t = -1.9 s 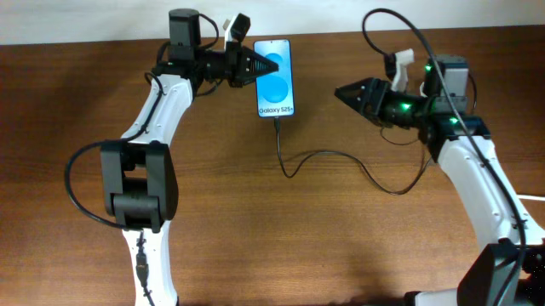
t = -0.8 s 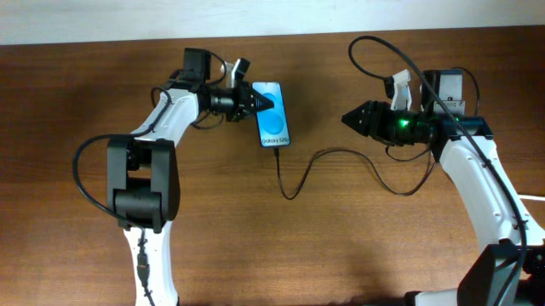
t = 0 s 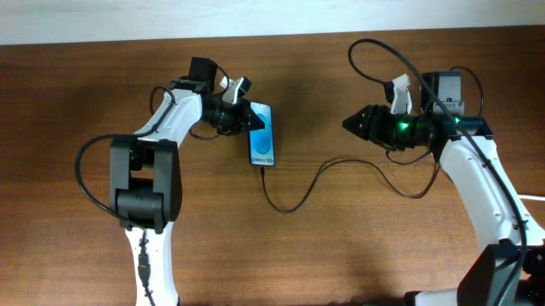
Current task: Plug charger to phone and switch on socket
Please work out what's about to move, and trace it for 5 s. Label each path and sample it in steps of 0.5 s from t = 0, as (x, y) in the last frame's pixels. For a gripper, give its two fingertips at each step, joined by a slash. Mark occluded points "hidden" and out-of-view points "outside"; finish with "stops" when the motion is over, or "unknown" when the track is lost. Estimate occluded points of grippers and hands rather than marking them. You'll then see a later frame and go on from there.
blue-screen Galaxy phone: (261, 133) (256, 141) (253, 146) (251, 150) stops
robot's left gripper: (263, 126)/(264, 126) (258, 135)/(259, 134) (250, 141)/(258, 138) (234, 147)/(249, 144) (220, 140)/(241, 137) (196, 72)/(230, 72) (189, 81)/(232, 81) stops
robot's right gripper: (345, 124)/(359, 131) (344, 125)/(359, 131) (344, 126)/(359, 133) (344, 126)/(359, 133) (346, 133)/(364, 140) (411, 82)/(438, 89) outside (533, 93)/outside (502, 108)/(519, 127) (469, 109)/(486, 125) (452, 113)/(470, 127)

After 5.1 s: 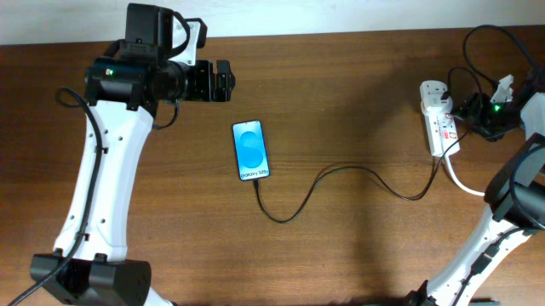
robot's right gripper: (451, 112)/(469, 126) (448, 113)/(467, 126) (446, 116)/(465, 130) (516, 100)/(537, 123) (522, 50)/(538, 77) (414, 22)/(442, 36) (347, 42)/(388, 42) (350, 46)/(393, 44) (358, 21)/(405, 8) (372, 17)/outside (402, 49)/(462, 26)

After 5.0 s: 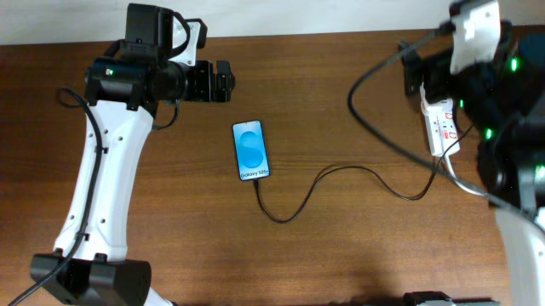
robot's left gripper: (189, 82)/(232, 81) (189, 82)/(232, 81) (189, 82)/(232, 81) (189, 82)/(232, 81) (189, 82)/(232, 81) (189, 82)/(232, 81) (189, 82)/(232, 81) (168, 72)/(216, 72) (121, 135)/(171, 130) (132, 177)/(179, 174) (128, 188)/(176, 183)
robot's right gripper: (402, 49)/(462, 26) (401, 115)/(460, 98) (385, 155)/(437, 140) (380, 180)/(429, 167) (377, 188)/(422, 176) stops

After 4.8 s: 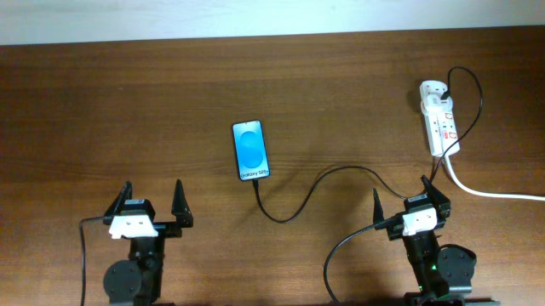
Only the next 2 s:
robot's left gripper: (130, 184)/(178, 181) (130, 193)/(177, 188) (134, 197)/(179, 192) stops

